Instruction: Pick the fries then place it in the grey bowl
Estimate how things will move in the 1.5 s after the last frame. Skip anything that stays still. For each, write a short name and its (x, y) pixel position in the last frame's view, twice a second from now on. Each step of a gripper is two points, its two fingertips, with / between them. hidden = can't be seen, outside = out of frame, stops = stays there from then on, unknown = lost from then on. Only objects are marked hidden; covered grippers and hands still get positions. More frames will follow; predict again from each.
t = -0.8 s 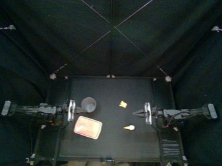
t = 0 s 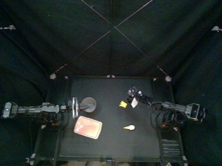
right gripper: (130, 105)/(127, 100) (129, 108)/(123, 102) (126, 107)/(120, 102) (125, 106)/(121, 104)

